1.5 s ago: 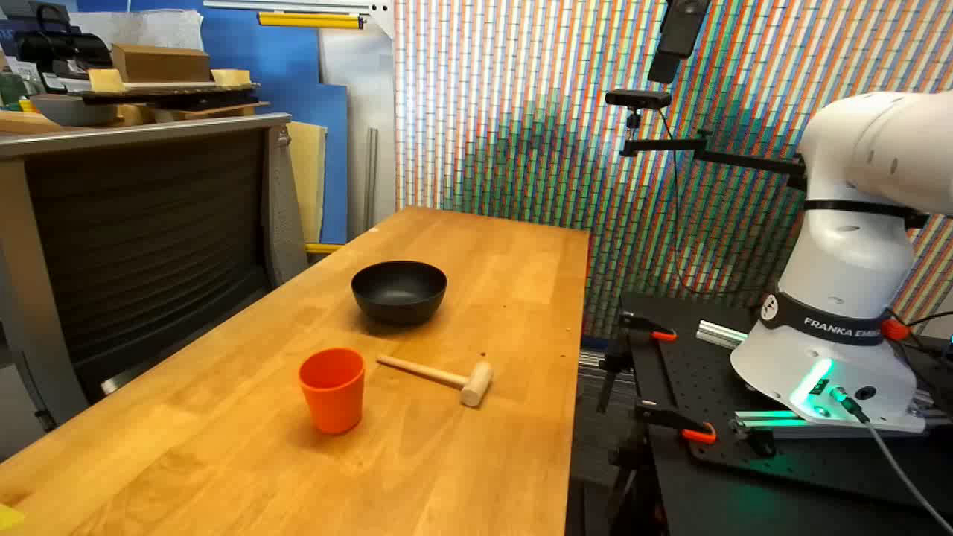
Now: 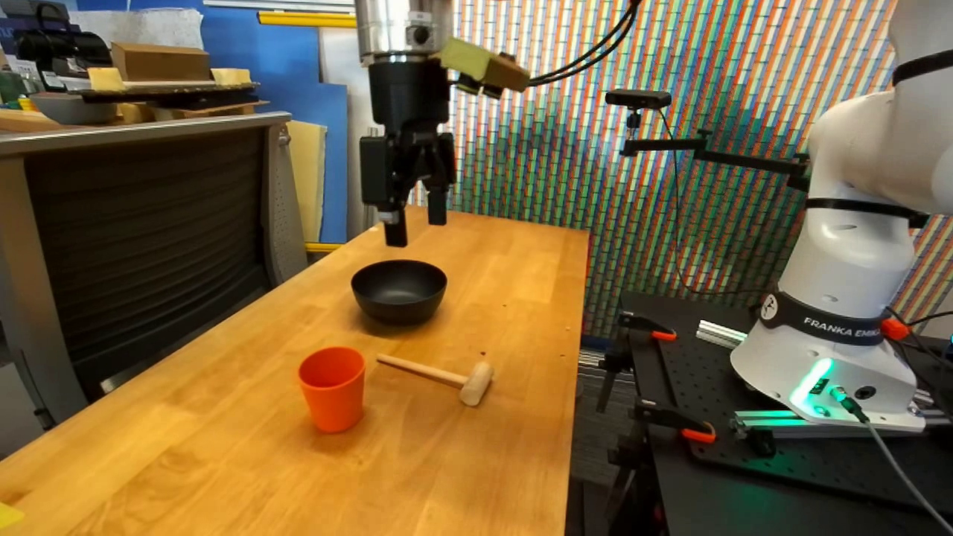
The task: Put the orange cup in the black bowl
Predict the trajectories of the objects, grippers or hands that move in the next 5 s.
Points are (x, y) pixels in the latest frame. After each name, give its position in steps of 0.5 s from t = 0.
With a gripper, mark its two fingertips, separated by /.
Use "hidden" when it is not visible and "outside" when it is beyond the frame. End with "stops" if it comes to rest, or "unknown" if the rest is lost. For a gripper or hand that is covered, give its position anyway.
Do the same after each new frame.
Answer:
orange cup: (332, 390) (332, 390) (332, 390) (335, 393) (335, 393) (335, 394) (331, 379) (325, 340) (339, 264) (358, 244) (377, 257)
gripper: (437, 224)/(401, 245) (368, 301)/(324, 335) (352, 326)/(308, 358) (348, 345)/(318, 361) (358, 344)/(299, 373) (377, 358)/(325, 389) (370, 386)/(348, 402) (357, 350)/(353, 353) (367, 245)/(363, 246) (385, 241)/(381, 241) (402, 259)/(399, 259)

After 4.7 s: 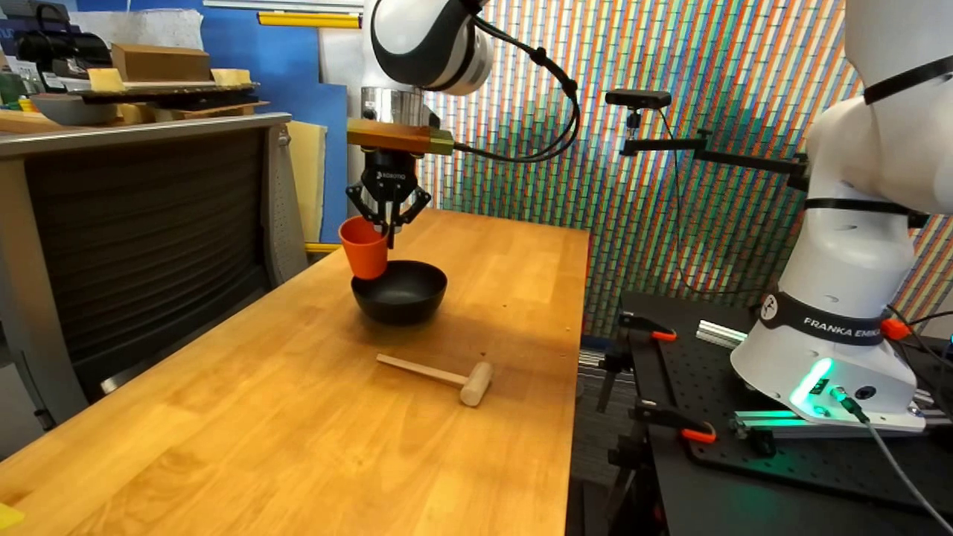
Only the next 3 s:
orange cup: (363, 247) (378, 266) (378, 299) (394, 316) (402, 315) stops
black bowl: (399, 292) (397, 293) (390, 303) (398, 318) stops
gripper: (390, 248)/(387, 248) (399, 272)/(396, 272) (402, 310)/(381, 307) (426, 328)/(371, 329) (450, 286)/(396, 298) (514, 167)/(483, 185) (588, 57)/(585, 72)

